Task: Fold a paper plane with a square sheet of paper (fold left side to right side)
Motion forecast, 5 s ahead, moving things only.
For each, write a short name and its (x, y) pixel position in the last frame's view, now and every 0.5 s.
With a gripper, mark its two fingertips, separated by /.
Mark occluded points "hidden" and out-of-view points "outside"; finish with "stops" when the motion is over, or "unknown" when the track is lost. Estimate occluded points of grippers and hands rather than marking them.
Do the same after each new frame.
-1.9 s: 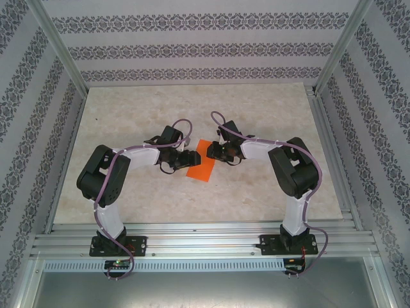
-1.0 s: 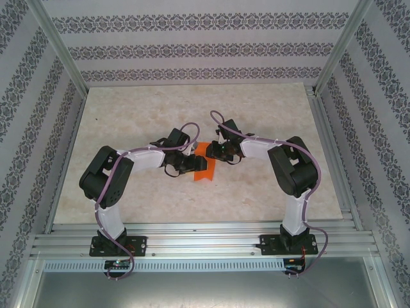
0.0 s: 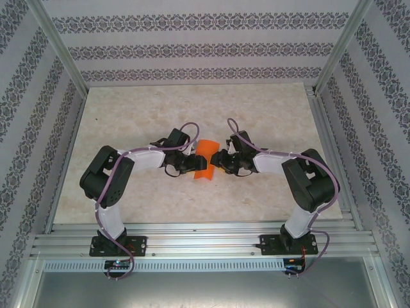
orange paper sheet: (206, 159) (206, 159) (206, 159) (206, 158) (207, 156) (207, 152) (206, 148) (203, 150) (200, 152) (197, 155) (195, 160)
robot's left gripper: (196, 171)/(206, 169) (196, 171)/(206, 169) (196, 171)/(206, 169) (196, 171)/(206, 169) (196, 171)/(206, 168) (185, 157)/(196, 153) (191, 151)/(198, 144) (194, 149)/(199, 143) (195, 147)/(196, 146) (193, 157)/(193, 157) (191, 160)/(191, 160)
robot's right gripper: (210, 164)/(216, 167) (210, 163)/(215, 167) (209, 164)/(214, 169) (208, 163)/(212, 167) (210, 162)/(212, 164) (216, 154)/(216, 154) (213, 148)/(213, 148) (208, 149)/(208, 149) (209, 154)/(209, 154) (214, 158)/(220, 159) (201, 194)/(209, 180)

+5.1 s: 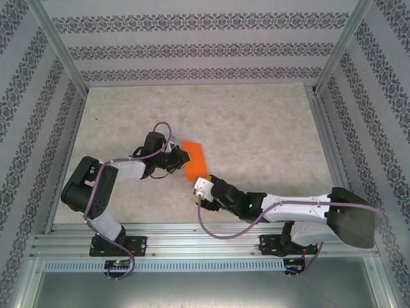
orange paper sheet: (195, 161) (194, 161) (194, 162) (194, 164) (194, 167) (194, 167) (194, 167) (194, 167) (193, 167) (193, 162) (194, 145)
robot's left gripper: (191, 160)/(191, 160) (191, 161)/(191, 160) (191, 161)/(191, 161) (188, 167)/(191, 164) (179, 163)/(184, 159) (175, 168)/(182, 162) (177, 173)/(184, 168) (180, 175)/(186, 171) (180, 175)/(186, 171) (175, 172)/(184, 166) (173, 149)/(180, 142)
robot's right gripper: (198, 197)/(205, 182) (184, 190)/(190, 176) (187, 183)/(187, 182) (191, 181)/(191, 181) (191, 184)/(192, 181) (204, 155)/(213, 152) (200, 167)/(208, 169) (199, 169)/(207, 172) (195, 168)/(201, 170) (203, 166)/(203, 166) (209, 144)/(209, 144)

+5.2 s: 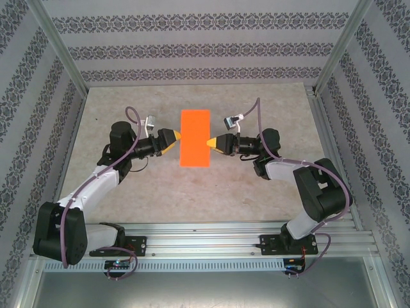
orange paper sheet: (195, 138) (189, 148) (187, 148) (189, 153) (198, 155) (202, 158) (201, 163) (201, 165) (201, 165) (200, 165) (200, 169)
robot's left gripper: (175, 144)/(180, 136) (178, 138)/(181, 134) (181, 136)/(181, 136) (182, 140)/(182, 140) (197, 143)/(197, 143) (198, 148)/(199, 147) (196, 155)/(196, 155) (195, 157)/(196, 156) (196, 158)/(196, 158) (195, 160)/(195, 160) (182, 164)/(189, 159)
robot's right gripper: (207, 144)/(207, 144) (201, 151)/(201, 151) (200, 151)/(200, 151) (217, 143)/(221, 143) (241, 146)/(259, 142) (220, 172)/(239, 155) (195, 200)/(202, 178) (191, 190)/(195, 179) (197, 183)/(197, 183) stops

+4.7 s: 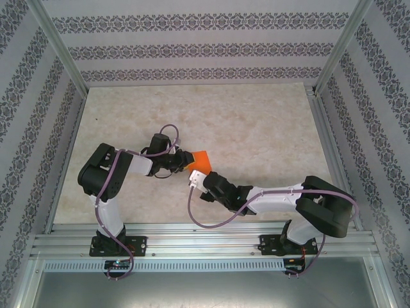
robot's left gripper: (193, 164)/(196, 161) (180, 158)/(187, 154) (194, 162)/(199, 161) (195, 162)/(199, 161) (195, 162)/(200, 161) (196, 162)/(200, 161) (196, 162)/(200, 161) (196, 162)/(200, 161) (196, 162)/(201, 161) (192, 162)/(200, 161) (192, 162)/(197, 161)
robot's right gripper: (200, 181)/(200, 181) (199, 183)/(199, 183) (201, 185)/(201, 185) (206, 180)/(206, 180) (205, 178)/(205, 178) (207, 176)/(207, 176) stops

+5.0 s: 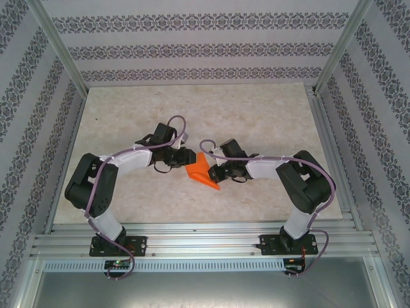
robot's left gripper: (192, 163)/(197, 161) (200, 172)/(204, 170) (199, 175)/(204, 173) stops
robot's right gripper: (209, 175)/(209, 175) (209, 176)/(209, 176) (209, 176)/(209, 176) (209, 175)/(209, 175) (211, 164)/(217, 164) (208, 180)/(211, 181) (206, 182)/(210, 183) (207, 183)/(210, 184) (209, 186)/(211, 187) (211, 188)/(212, 188) (217, 190)/(218, 191)

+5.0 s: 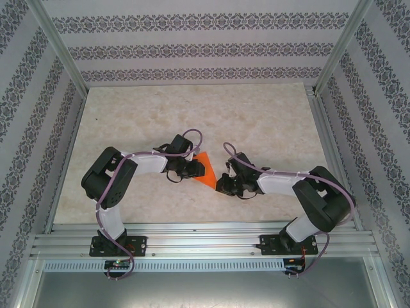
robot's left gripper: (200, 176)/(204, 175) (200, 176)/(204, 175) (200, 176)/(204, 175) (193, 172)/(202, 171) (203, 186)/(208, 186) (208, 186)/(210, 185) (212, 183)/(213, 183) (209, 184)/(210, 184) (207, 182)/(209, 182) (202, 181)/(203, 181) (197, 178)/(198, 178)

